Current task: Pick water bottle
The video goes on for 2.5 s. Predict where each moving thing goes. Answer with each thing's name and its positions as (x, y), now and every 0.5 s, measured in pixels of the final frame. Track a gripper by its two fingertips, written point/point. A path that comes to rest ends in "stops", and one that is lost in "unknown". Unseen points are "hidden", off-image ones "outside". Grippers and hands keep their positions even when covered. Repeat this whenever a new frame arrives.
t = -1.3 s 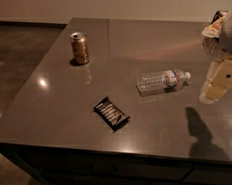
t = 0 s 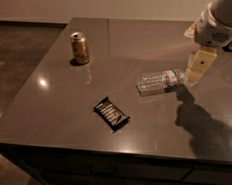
clear plastic water bottle: (162, 80) (162, 80) (162, 80) (163, 80) (162, 82) (161, 73)
robot gripper: (188, 84)/(186, 35) (184, 89)/(180, 43) (180, 94)/(174, 52) (175, 97)/(169, 61) (169, 91)/(166, 73) (168, 82)/(165, 65)

